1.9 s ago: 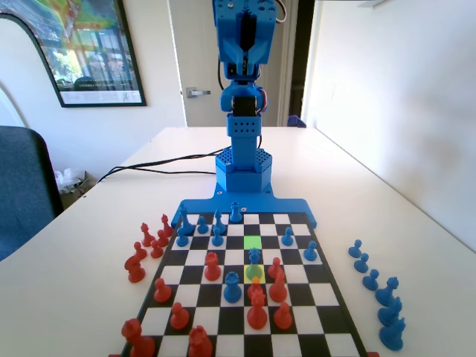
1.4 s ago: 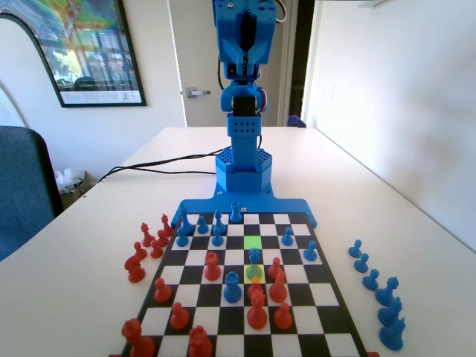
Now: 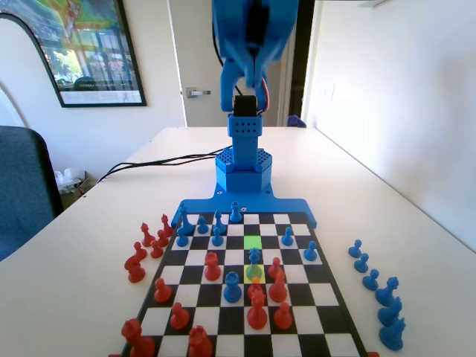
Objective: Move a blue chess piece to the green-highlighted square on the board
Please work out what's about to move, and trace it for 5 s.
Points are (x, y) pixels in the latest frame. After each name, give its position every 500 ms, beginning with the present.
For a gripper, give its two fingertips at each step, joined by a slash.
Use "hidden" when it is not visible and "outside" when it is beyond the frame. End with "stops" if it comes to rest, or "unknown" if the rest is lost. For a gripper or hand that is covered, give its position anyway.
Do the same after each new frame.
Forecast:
gripper: (268, 124)/(268, 124) (262, 180)/(259, 180) (263, 242)/(252, 242) (271, 263)/(261, 264) (273, 263)/(263, 263) (271, 258)/(259, 258) (261, 270)/(250, 270) (264, 274)/(252, 275) (262, 274)/(251, 274) (262, 276)/(254, 276) (262, 276)/(258, 276)

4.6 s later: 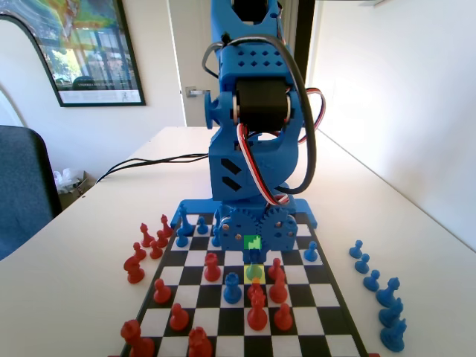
blue chess piece: (254, 266) (255, 266) (257, 254) (256, 245) (255, 236) stops
gripper: (262, 276)/(255, 276) (263, 274)/(258, 274) (266, 251)/(262, 251) (264, 232)/(261, 232) (260, 235)/(256, 235) (260, 237)/(256, 237) (259, 238)/(254, 239) (258, 240)/(246, 241) (262, 227)/(259, 227) (272, 153)/(272, 153) (262, 112)/(262, 112)

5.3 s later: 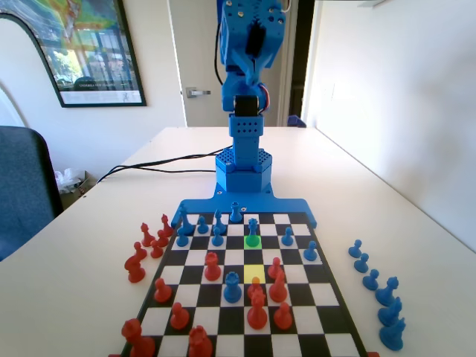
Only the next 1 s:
gripper: (264, 109)/(264, 109) (257, 102)/(257, 102) (254, 93)/(254, 93)

